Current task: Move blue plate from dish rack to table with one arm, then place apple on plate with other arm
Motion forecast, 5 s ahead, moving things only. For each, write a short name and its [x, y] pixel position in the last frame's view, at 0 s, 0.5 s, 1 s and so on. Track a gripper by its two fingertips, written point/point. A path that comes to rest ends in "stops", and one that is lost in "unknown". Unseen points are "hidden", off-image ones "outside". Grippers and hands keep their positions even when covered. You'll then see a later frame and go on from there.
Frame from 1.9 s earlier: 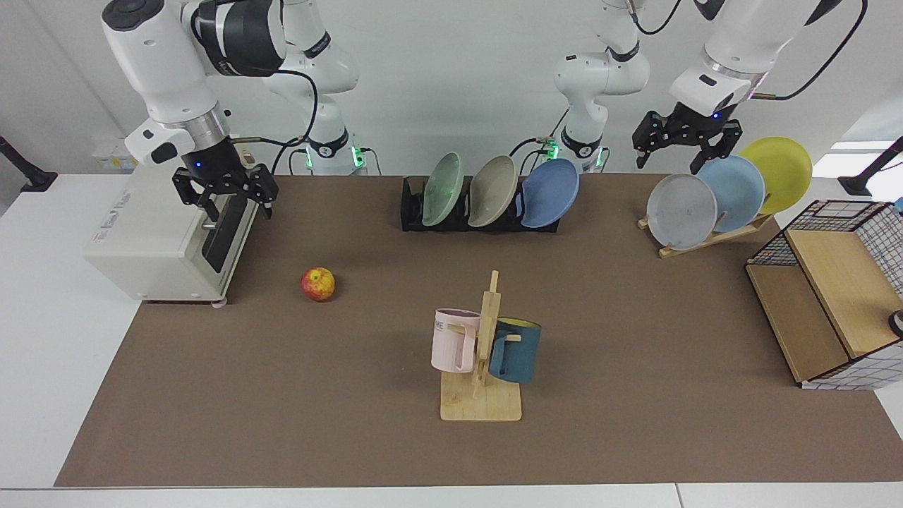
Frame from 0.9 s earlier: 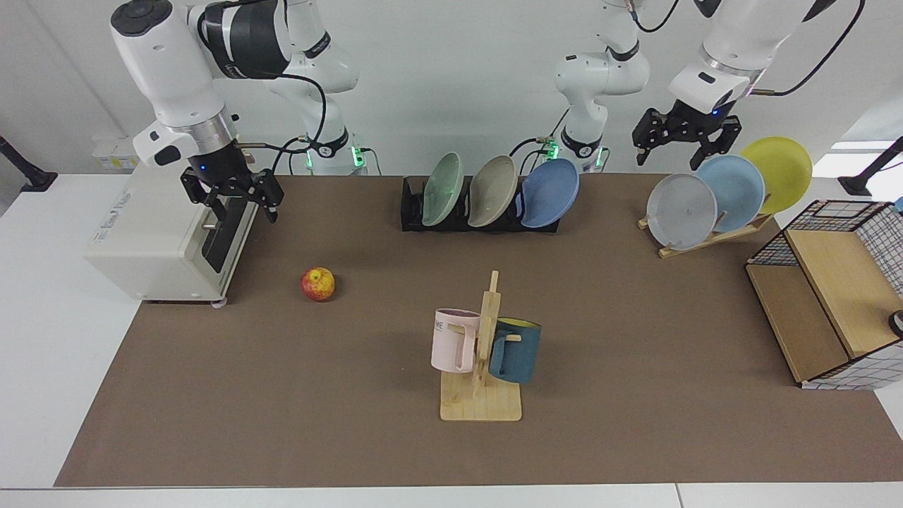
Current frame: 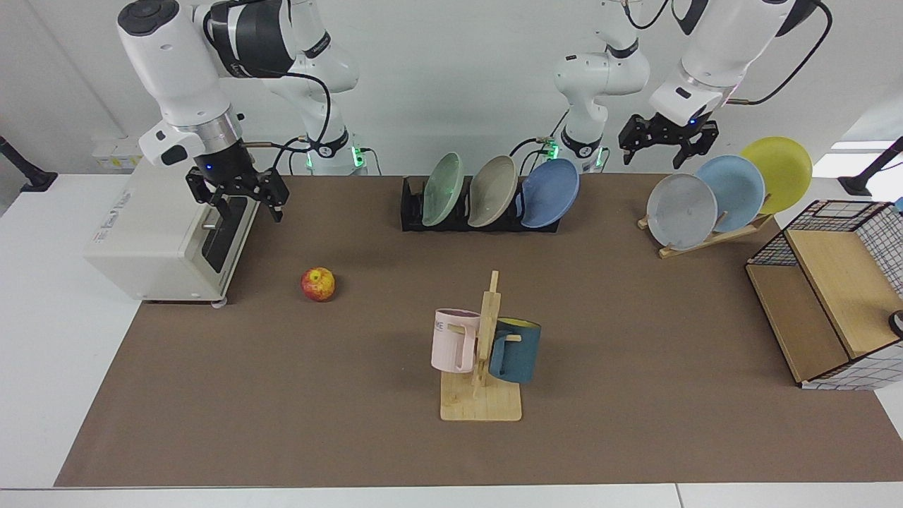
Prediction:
blue plate: [549, 193] [549, 193] [549, 193] [549, 193] [548, 193] [552, 189] [559, 185] [591, 203] [569, 249] [527, 269] [500, 278]
red-yellow apple: [319, 284] [319, 284] [319, 284] [319, 284] [319, 284] [319, 284] [319, 284] [316, 281] [313, 275] [305, 261] [302, 255]
robot's left gripper: [619, 165]/[664, 169] [578, 178]/[617, 183] [559, 185]/[595, 190] [557, 187]/[579, 191] [558, 184]/[575, 187] [572, 180]/[576, 181] [596, 168]/[601, 168] [620, 191]/[624, 192] [589, 260]/[592, 261] [555, 275]/[560, 277] [518, 271]/[526, 274]
robot's right gripper: [231, 220]/[279, 221] [257, 236]/[302, 235] [278, 265]/[320, 265] [291, 279]/[331, 278] [298, 285]/[336, 284] [301, 293]/[338, 292] [301, 292]/[338, 292] [306, 289]/[335, 289] [300, 279]/[331, 278] [293, 266]/[326, 265] [292, 265]/[326, 264]

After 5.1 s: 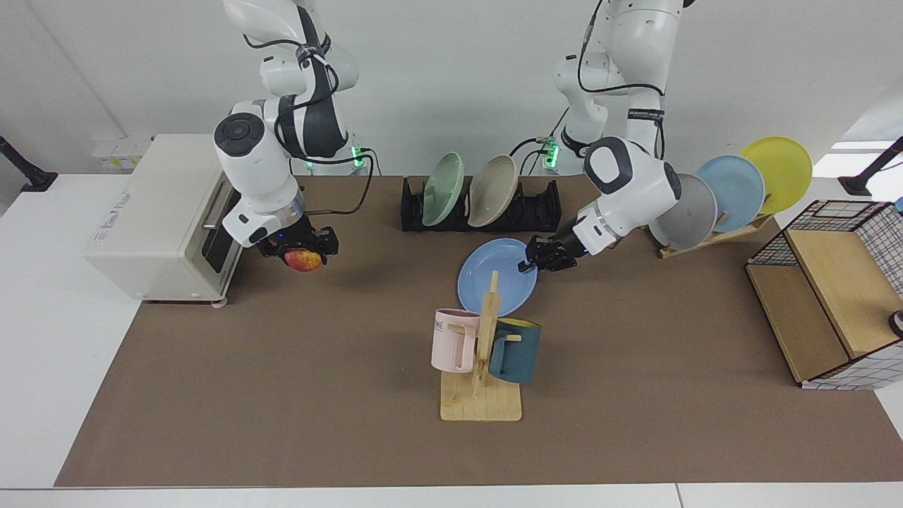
blue plate: [497, 278] [482, 282] stops
red-yellow apple: [302, 255] [305, 254] [317, 253] [325, 253] [390, 235] [427, 236] [455, 257] [474, 268] stops
robot's left gripper: [513, 270]/[522, 274] [505, 268]/[523, 274] [542, 256]/[564, 261] [599, 214]/[638, 218] [621, 194]/[671, 196] [629, 194]/[678, 196] stops
robot's right gripper: [292, 265]/[326, 264] [294, 265]/[327, 263] [307, 263]/[340, 261] [354, 253]/[386, 248] [395, 244]/[427, 241] [430, 257]/[461, 256] [449, 274]/[479, 275] [466, 277]/[496, 278] [464, 278]/[492, 280] [457, 278]/[493, 280] [453, 264]/[492, 266]

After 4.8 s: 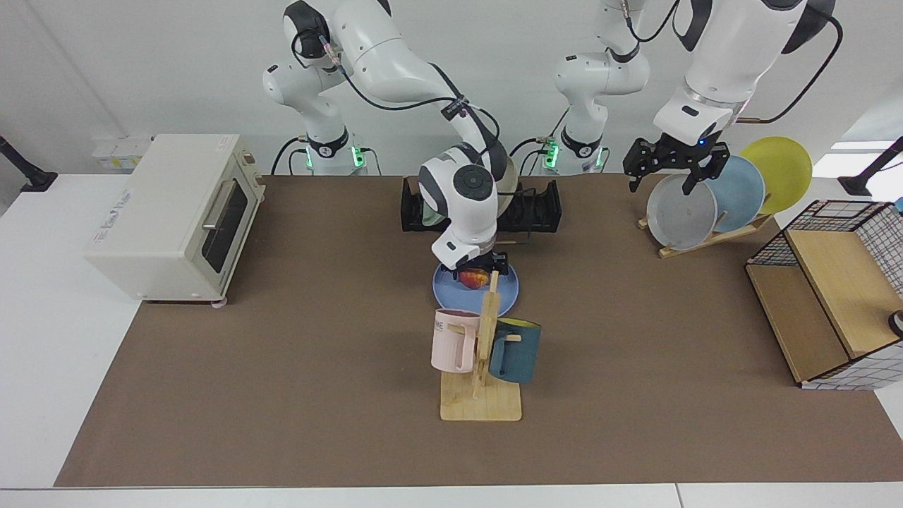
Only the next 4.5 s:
robot's right gripper: [456, 267]/[494, 269] [425, 270]/[466, 271] [346, 276]/[390, 270] [262, 278]/[307, 272] [216, 231]/[264, 229] [215, 219]/[262, 217] [219, 216]/[267, 216] [217, 213]/[266, 213] [216, 203]/[266, 202] [216, 204]/[267, 201]

